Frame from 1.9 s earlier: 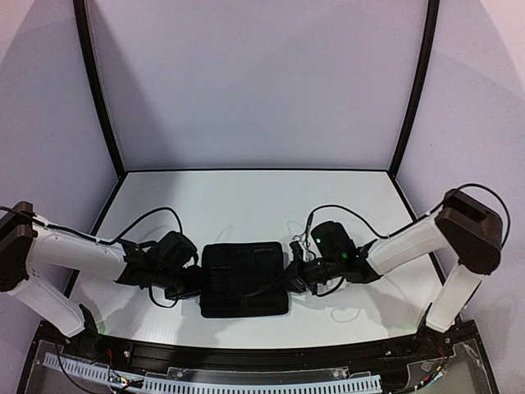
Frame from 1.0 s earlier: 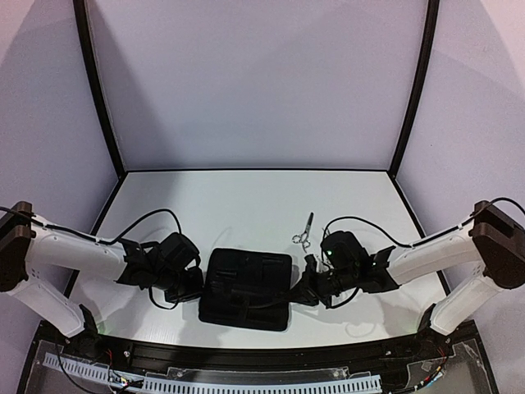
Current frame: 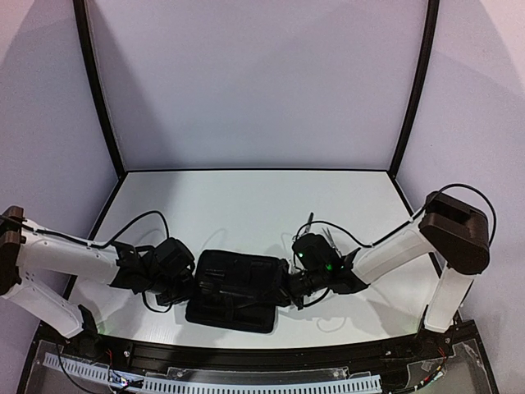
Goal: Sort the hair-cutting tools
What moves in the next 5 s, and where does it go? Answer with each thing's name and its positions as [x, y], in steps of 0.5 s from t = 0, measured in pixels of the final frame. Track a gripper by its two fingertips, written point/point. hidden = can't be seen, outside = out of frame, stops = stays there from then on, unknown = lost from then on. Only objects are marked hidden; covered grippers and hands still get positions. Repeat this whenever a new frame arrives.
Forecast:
black zippered tool case: [236, 291] [229, 294] [225, 292] [224, 292] [226, 293] stops
black comb: [252, 302] [245, 305] [240, 302] [238, 300] [239, 303] [241, 306] [241, 304] [241, 305] [241, 305] [236, 305] [232, 304]
left gripper: [199, 288]/[199, 291] [193, 292]/[193, 295] [190, 294]/[190, 297] [189, 296]/[189, 299] [190, 298]/[190, 301] stops
right gripper: [271, 296]/[272, 300] [264, 298]/[264, 301] [256, 293]/[257, 297] [253, 292]/[254, 295] [256, 298]/[257, 301] [259, 303]/[261, 306] [269, 296]/[274, 303] [273, 299]/[277, 303] [271, 308]/[274, 311] [267, 310]/[270, 313] [263, 309]/[266, 312]

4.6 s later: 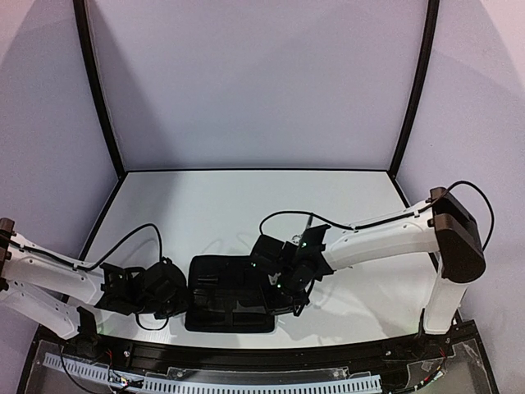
black zippered tool case: [231, 294] [229, 292] [227, 289] [224, 286] [223, 285] [223, 286] [235, 282] [242, 280] [239, 286] [235, 291] [235, 291]
black comb: [235, 305] [232, 303] [229, 301] [225, 298] [224, 296] [224, 296] [235, 293] [242, 291] [237, 294] [235, 297] [235, 298]
left gripper: [194, 299]/[194, 302] [193, 299]/[193, 302] [191, 299]/[191, 302] [188, 298]/[188, 302] [189, 290]/[185, 303] [193, 301]/[188, 311] [206, 306]/[204, 312] [212, 306]/[212, 311] [208, 284]/[202, 295] [204, 228]/[204, 247] [161, 243]/[157, 255]
right gripper: [266, 310]/[269, 313] [262, 309]/[265, 311] [258, 307]/[261, 310] [253, 300]/[257, 302] [242, 287]/[255, 299] [244, 294]/[260, 310] [251, 295]/[265, 309] [258, 291]/[271, 302] [263, 263]/[281, 277] [289, 249]/[301, 259] [329, 245]/[349, 250]

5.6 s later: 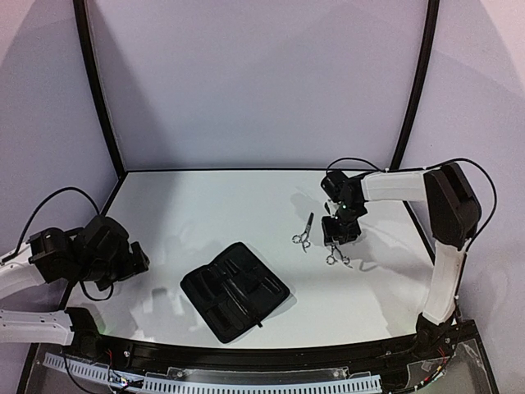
silver pointed cutting scissors: [336, 250] [335, 250] [331, 239] [296, 244] [274, 254] [270, 254] [266, 257] [263, 268] [263, 268] [266, 272] [275, 310]
left gripper: [148, 259]/[145, 270] [148, 262]/[145, 272] [163, 254]/[151, 265] [213, 231]/[192, 249] [251, 229]/[238, 243] [255, 232]/[252, 236] [247, 230]/[246, 233] [241, 236]/[236, 241] [233, 232]/[218, 242] [218, 234]/[197, 246] [199, 257]/[183, 263]
right gripper: [326, 245]/[341, 244] [330, 245]/[337, 244] [327, 238]/[331, 239] [291, 241]/[294, 244] [267, 248]/[270, 252] [263, 247]/[267, 250] [292, 264]/[293, 269] [288, 279]/[289, 283] [284, 281]/[285, 285] [283, 285]/[284, 290] [288, 316]/[290, 319]

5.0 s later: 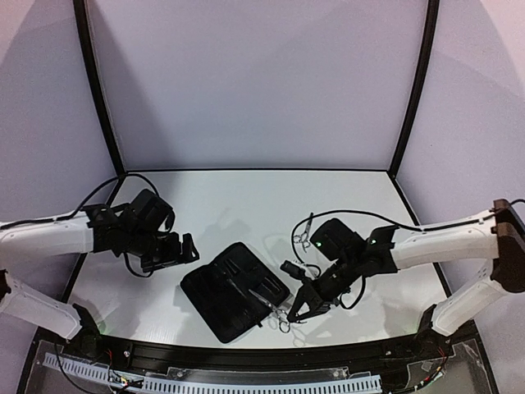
silver pointed cutting scissors: [275, 311] [273, 301] [268, 301] [264, 300] [260, 293] [261, 290] [262, 289] [262, 289] [262, 289] [261, 289] [257, 288]
left gripper: [199, 257]/[182, 263] [207, 261]/[200, 263] [203, 267]/[198, 269] [201, 269]/[196, 271] [203, 264]/[198, 267] stops
right gripper: [288, 317]/[290, 320] [285, 307]/[287, 310] [279, 306]/[282, 309] [274, 304]/[278, 307] [273, 297]/[276, 300] [274, 289]/[281, 295] [285, 282]/[297, 282] [279, 294]/[283, 297] [274, 298]/[277, 300] [271, 301]/[274, 303] [264, 301]/[268, 303]

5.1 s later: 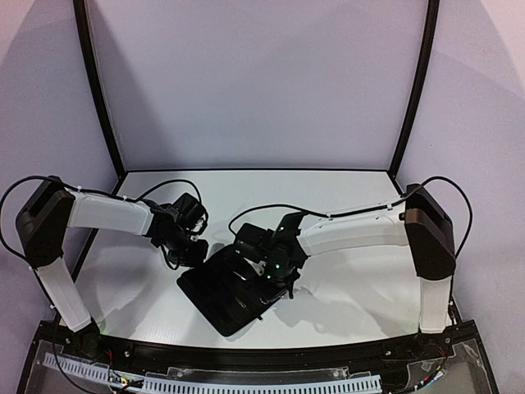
silver pointed cutting scissors: [256, 287] [250, 284] [247, 281] stops
silver thinning shears: hidden hidden [305, 233] [305, 233] [305, 233] [305, 233] [305, 233] [304, 232] [308, 214] [263, 231] [226, 246]
left gripper: [203, 263]/[199, 266] [203, 263]/[199, 266] [203, 263]/[199, 266] [205, 262]/[199, 264] [194, 259]/[187, 263] [177, 257]/[169, 263] [161, 254]/[151, 263] [152, 254]/[141, 264] [163, 245]/[144, 258] [183, 232]/[169, 248] [199, 224]/[190, 240]
right gripper: [262, 301]/[266, 303] [257, 297]/[260, 299] [248, 295]/[251, 296] [244, 270]/[247, 272] [255, 252]/[260, 255] [273, 243]/[280, 245] [291, 234]/[300, 235] [304, 228]/[308, 229] [306, 211]/[310, 212] [260, 228]/[264, 230] [224, 242]/[227, 246]

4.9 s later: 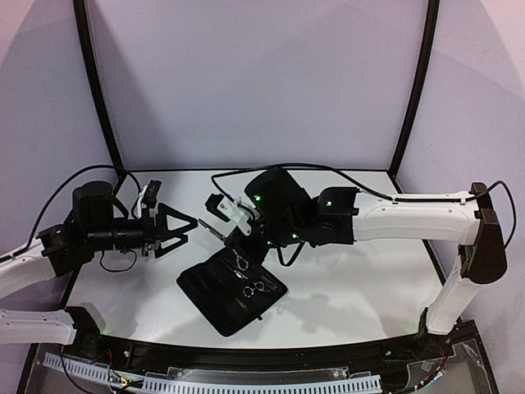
black zippered tool case: [232, 290] [232, 290] [232, 290] [232, 290] [232, 290] [232, 290] [232, 290] [232, 290] [247, 284] [261, 278] [273, 273]
black comb: [231, 294] [231, 294] [231, 294] [231, 294] [231, 294] [231, 294] [231, 294] [231, 294] [244, 287] [257, 280] [267, 274]
silver pointed cutting scissors: [245, 280] [245, 280] [245, 280] [245, 280] [245, 280] [245, 280] [245, 280] [245, 280] [258, 281] [270, 283] [280, 284]
silver thinning shears: [227, 245] [223, 251] [222, 252] [224, 251] [229, 256] [229, 255] [229, 252] [272, 234] [301, 239] [331, 244] [354, 249]
left gripper: [198, 222]/[188, 240] [206, 229]/[200, 239] [208, 233]/[206, 238] [204, 231]/[203, 234] [209, 234]/[208, 237] [210, 233]/[209, 236] [207, 226]/[195, 237] [180, 281]/[163, 303] [224, 261]/[199, 279] [269, 242]/[235, 254] [305, 227]/[263, 235]
right gripper: [225, 241]/[228, 245] [220, 247]/[223, 250] [220, 246]/[226, 254] [262, 243]/[257, 257] [260, 263]/[257, 271] [241, 273]/[241, 278] [238, 270]/[240, 274] [278, 254]/[280, 258] [305, 259]/[307, 263] [332, 265]/[334, 269] [354, 269]/[355, 273]

